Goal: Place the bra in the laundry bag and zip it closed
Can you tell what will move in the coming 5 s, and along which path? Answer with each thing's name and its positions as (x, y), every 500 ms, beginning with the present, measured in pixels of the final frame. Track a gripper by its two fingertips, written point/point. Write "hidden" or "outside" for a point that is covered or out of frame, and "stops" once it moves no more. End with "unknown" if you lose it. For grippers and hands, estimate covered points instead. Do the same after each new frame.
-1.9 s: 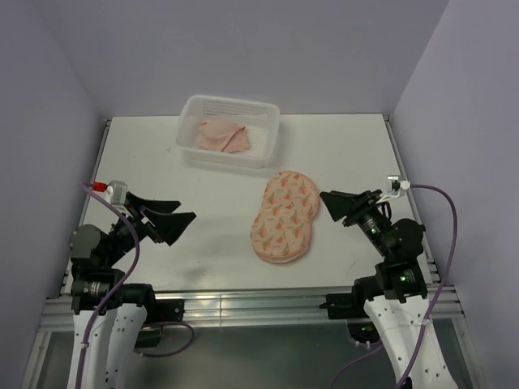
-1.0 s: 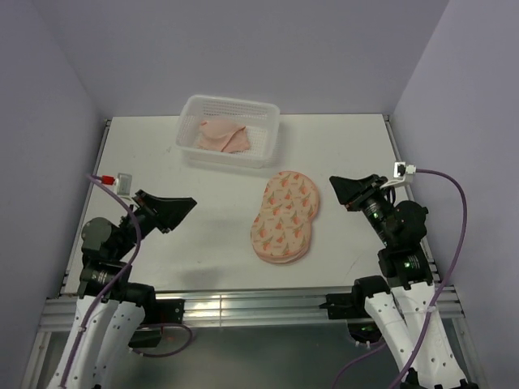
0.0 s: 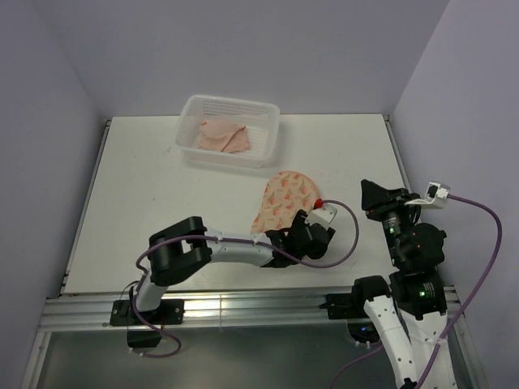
peach patterned laundry bag: (285, 217) (274, 208) (234, 214) (219, 222) (216, 224) (216, 224) (216, 224) (209, 223) (184, 225) (174, 230) (174, 230)
robot's left gripper: (304, 229)/(321, 240) (283, 234)/(283, 234) (243, 234)/(243, 234) (230, 231)/(247, 230) (232, 234)/(244, 235) (236, 238)/(236, 238) (232, 228)/(232, 228) (186, 223)/(186, 223) (141, 223)/(141, 223) (122, 225)/(136, 203) (187, 183)/(202, 177)
robot's right gripper: (364, 179)/(369, 181) (348, 179)/(353, 180) (286, 218)/(295, 219) (267, 212)/(274, 212) (267, 213)/(270, 213) (265, 214)/(269, 214) (253, 226)/(261, 227) (231, 226)/(239, 226) (222, 220)/(230, 220) (228, 213)/(235, 213) (261, 182)/(261, 182)

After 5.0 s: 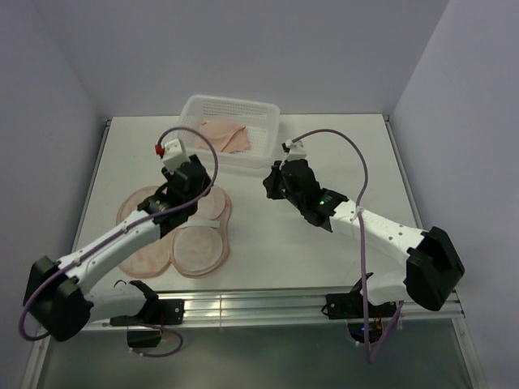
pink bra: (224, 136) (224, 136) (224, 136) (224, 136) (224, 135) (230, 126) (247, 126) (261, 176) (270, 227) (286, 214) (290, 205)
robot's left gripper: (189, 176)/(203, 171) (198, 127)/(212, 119) (207, 132)/(221, 123) (214, 133)/(219, 130) (218, 129)/(218, 129) (226, 99)/(226, 99) (239, 72)/(239, 72) (253, 129)/(253, 129) (271, 219)/(271, 219) (291, 179)/(298, 178) (264, 174)/(276, 173)
robot's right gripper: (264, 182)/(264, 182) (276, 191)/(276, 191) (264, 198)/(272, 196) (257, 203)/(265, 202) (256, 203)/(264, 201) (259, 200)/(266, 198) (268, 195)/(275, 193) (294, 201)/(300, 198) (307, 217)/(313, 214) (306, 218)/(313, 216) (300, 215)/(300, 215)

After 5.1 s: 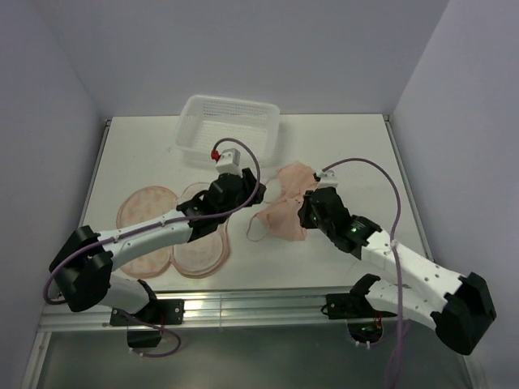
pink bra: (290, 203) (290, 203) (290, 203) (289, 205) (287, 206) (284, 209) (271, 209) (247, 212) (207, 231) (187, 229) (187, 234)
robot's left gripper: (253, 189)/(264, 187) (249, 214)/(265, 213) (261, 218)/(265, 218) (265, 229)/(265, 229) (254, 227)/(265, 227) (237, 205)/(247, 205) (197, 201)/(210, 199) (173, 198)/(190, 194) (135, 190)/(152, 185) (132, 192)/(151, 186) (130, 193)/(149, 187)
robot's right gripper: (300, 212)/(301, 212) (306, 186)/(314, 188) (305, 173)/(313, 175) (296, 173)/(310, 176) (288, 171)/(302, 172) (291, 179)/(292, 179) (284, 166)/(284, 166) (251, 181)/(251, 181) (210, 206)/(210, 206) (182, 204)/(182, 204) (184, 205)/(184, 205)

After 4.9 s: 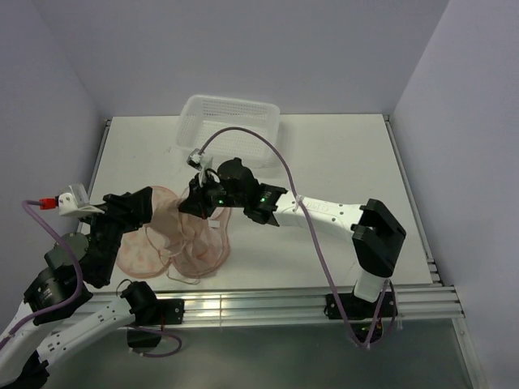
pink bra: (185, 235) (192, 233) (197, 230) stops
robot's left gripper: (130, 193)/(149, 187) (130, 193)/(150, 187) (130, 193)/(150, 187) (131, 193)/(150, 187) (129, 194)/(148, 188) (105, 188)/(126, 180) (102, 191)/(123, 184) (105, 193)/(126, 187) (108, 194)/(129, 188) (117, 196)/(138, 190) (137, 202)/(153, 196)
robot's right gripper: (180, 208)/(180, 208) (192, 195)/(192, 195) (199, 189)/(201, 188) (202, 204)/(214, 196) (196, 202)/(214, 188) (185, 248)/(185, 247) (171, 281)/(172, 278) (173, 279)/(175, 276) (174, 278)/(174, 278) (168, 264)/(168, 264) (174, 231)/(174, 231)

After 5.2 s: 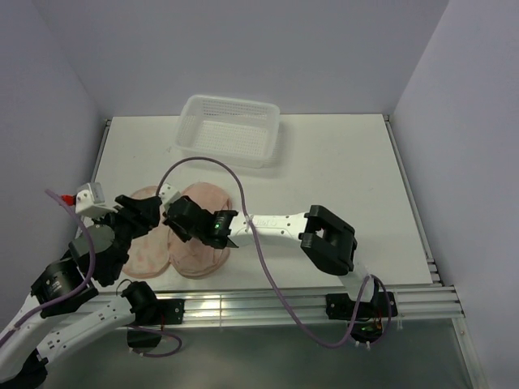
peach patterned laundry bag: (174, 230) (174, 230) (174, 230) (174, 230) (174, 230) (174, 230) (174, 230) (174, 227) (178, 223) (189, 224) (194, 224)
robot's left gripper: (143, 203)/(158, 196) (154, 203)/(168, 195) (138, 190)/(150, 180) (119, 220)/(125, 212) (113, 221)/(123, 213) (113, 225)/(122, 218) (117, 221)/(117, 221) (120, 196)/(120, 196) (140, 191)/(140, 191) (161, 187)/(161, 187) (198, 196)/(198, 196)
robot's right gripper: (176, 226)/(176, 226) (184, 222)/(188, 219) (199, 232)/(210, 225) (220, 246)/(230, 237) (237, 250)/(246, 240) (236, 251)/(245, 241) (240, 237)/(250, 229) (242, 235)/(256, 231) (232, 237)/(237, 237) (219, 230)/(224, 231) (217, 230)/(222, 230)

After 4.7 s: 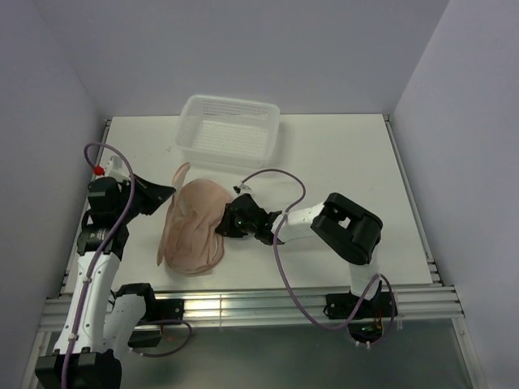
peach patterned laundry bag: (193, 224) (195, 224) (196, 224) (196, 224) (196, 226) (215, 229) (221, 230) (221, 230) (218, 217) (223, 204) (223, 201)
robot's left gripper: (173, 189)/(173, 189) (205, 197)/(205, 197) (203, 194)/(209, 189) (160, 204)/(170, 194) (166, 224)/(173, 217) (164, 222)/(178, 210) (171, 218)/(185, 206) (176, 211)/(183, 205) (181, 210)/(182, 209) (180, 222)/(192, 214) (167, 212)/(178, 202)
robot's right gripper: (217, 230)/(222, 230) (218, 230)/(224, 230) (227, 226)/(242, 226) (212, 248)/(230, 248) (211, 244)/(213, 244) (242, 238)/(249, 235) (258, 236)/(275, 232) (241, 264)/(257, 265) (249, 234)/(250, 234) (265, 200)/(281, 202) (240, 238)/(246, 237)

